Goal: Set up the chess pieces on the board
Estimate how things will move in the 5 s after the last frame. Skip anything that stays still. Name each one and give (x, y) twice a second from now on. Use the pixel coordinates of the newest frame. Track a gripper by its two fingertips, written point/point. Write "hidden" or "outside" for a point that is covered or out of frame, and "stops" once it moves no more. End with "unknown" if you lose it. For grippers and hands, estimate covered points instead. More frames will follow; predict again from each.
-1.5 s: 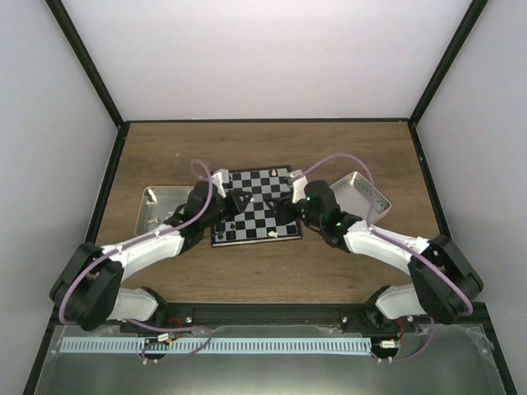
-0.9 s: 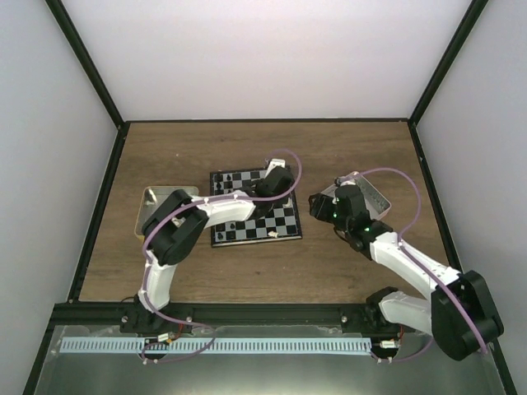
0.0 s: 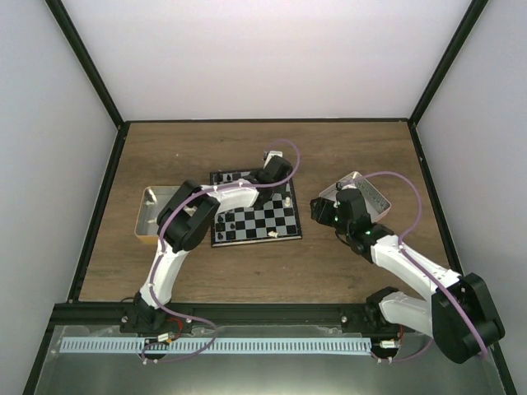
white chess piece: (273, 235) (273, 235) (273, 235) (273, 235) hidden hidden hidden hidden hidden hidden (277, 189)
left gripper: (278, 180)/(272, 182) (270, 188)/(264, 191) (262, 196)/(257, 201) (253, 201)/(247, 212) (248, 203)/(243, 217) (250, 204)/(245, 219) (259, 209)/(253, 221) (265, 211)/(261, 222) (266, 213)/(264, 220) (271, 202)/(269, 207) (280, 183)/(278, 187)
right gripper: (312, 212)/(311, 202) (306, 214)/(305, 203) (300, 215)/(298, 205) (281, 233)/(278, 224) (274, 238)/(270, 232) (273, 237)/(271, 232) (270, 233)/(269, 229) (264, 223)/(264, 219) (263, 222)/(263, 215) (278, 221)/(278, 210) (308, 218)/(308, 204)

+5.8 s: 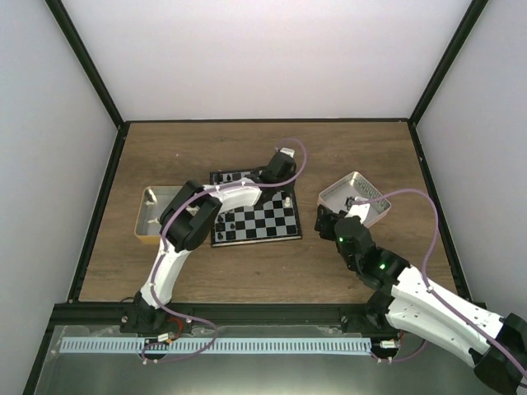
left gripper: (286, 177)/(281, 179) (286, 177)/(280, 179) (286, 176)/(279, 179) (276, 176)/(269, 180) (225, 198)/(217, 203) (188, 214)/(181, 219) (184, 214)/(177, 220) (182, 214)/(174, 219) (181, 211)/(173, 215) (179, 211)/(173, 215) (182, 208)/(177, 211)
right gripper: (316, 225)/(319, 208) (314, 226)/(317, 209) (312, 226)/(315, 209) (309, 228)/(311, 210) (304, 230)/(305, 214) (300, 230)/(301, 216) stops

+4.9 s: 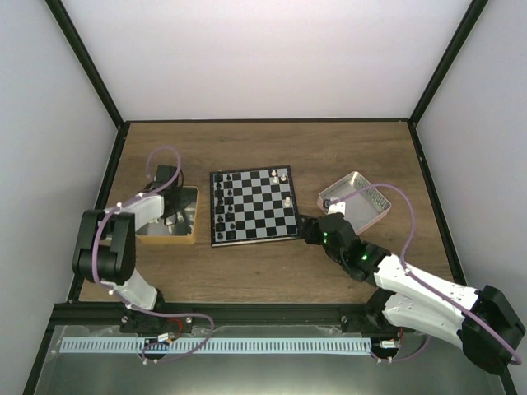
white chess pawn: hidden (219, 184) (233, 184) hidden hidden (248, 192) (254, 195) (275, 211) hidden hidden hidden
white chess pawn: hidden hidden hidden hidden hidden (245, 211) (246, 236) (242, 233) stops
left gripper: (178, 211)/(173, 213) (206, 194)/(205, 198) (234, 186)/(234, 190) (240, 188)/(240, 192) (246, 190)/(245, 194) (247, 190)/(245, 200) (243, 192)/(240, 202) (236, 196)/(231, 207) stops
right gripper: (300, 230)/(301, 216) (285, 218)/(281, 203) (267, 198)/(262, 186) (259, 196)/(256, 187) (251, 193)/(250, 188) (249, 193)/(247, 189) (256, 196)/(256, 192) (276, 211)/(275, 206) (270, 198)/(268, 194) (273, 193)/(271, 189) (275, 190)/(273, 187)

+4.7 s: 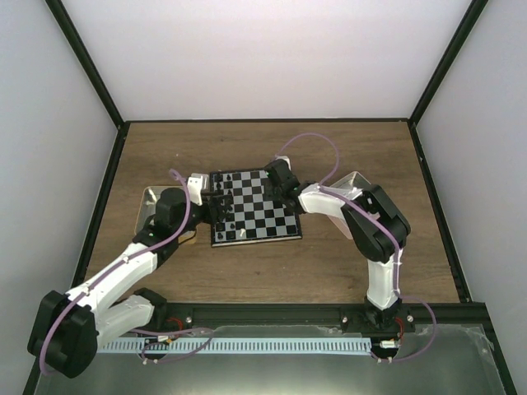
left gripper: (232, 194)/(228, 207) (232, 194)/(228, 207) (233, 195)/(229, 207) (233, 195)/(229, 207) (233, 195)/(228, 207) (228, 193)/(225, 206) (221, 191)/(218, 205) (220, 191)/(218, 205) (221, 191)/(219, 204) (230, 195)/(228, 207) (241, 201)/(241, 212)
right gripper: (275, 191)/(273, 187) (276, 190)/(273, 187) (276, 191)/(272, 186) (276, 192)/(272, 185) (273, 190)/(269, 184) (264, 202)/(259, 196) (249, 229)/(244, 223) (244, 237)/(239, 232) (243, 236)/(239, 231) (247, 231)/(245, 227) (253, 226)/(251, 221)

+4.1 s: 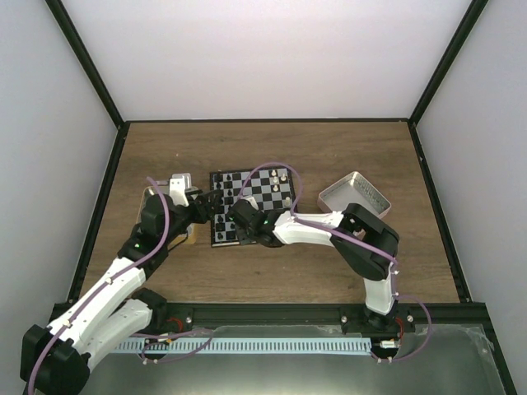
left gripper: (221, 191)/(219, 204) (232, 196)/(231, 209) (243, 202)/(244, 213) (254, 208)/(256, 218) (263, 213)/(267, 221) (263, 214)/(267, 222) (263, 215)/(267, 222) (263, 216)/(267, 222) (264, 216)/(268, 222) stops
right gripper: (243, 235)/(240, 231) (248, 230)/(246, 226) (254, 224)/(253, 220) (260, 219)/(260, 214) (264, 214)/(265, 210) (265, 215)/(266, 211) (266, 216)/(266, 212) (266, 217)/(267, 213) (267, 218)/(267, 214) (268, 220)/(267, 214) (275, 221)/(271, 211)

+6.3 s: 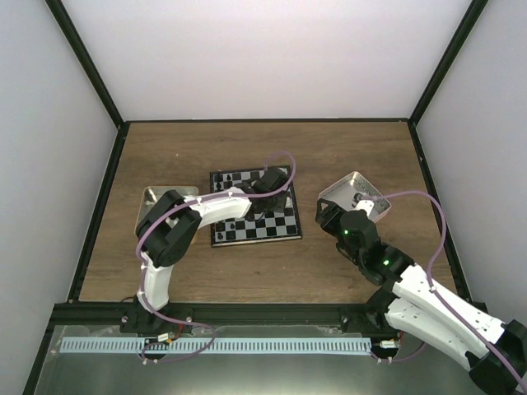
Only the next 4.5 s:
left gripper: (279, 199)/(275, 202) (279, 196)/(274, 198) (278, 196)/(272, 198) (259, 197)/(252, 201) (188, 209)/(180, 214) (182, 213)/(174, 218) (179, 214)/(172, 220) (187, 208)/(182, 213) (224, 200)/(221, 205) (280, 195)/(276, 198)
right gripper: (317, 217)/(319, 200) (318, 217)/(320, 199) (318, 217)/(320, 199) (315, 218)/(317, 201) (299, 224)/(298, 209) (292, 223)/(290, 208) (287, 221)/(285, 207) (292, 220)/(290, 205) (306, 224)/(303, 208) (316, 234)/(314, 217)

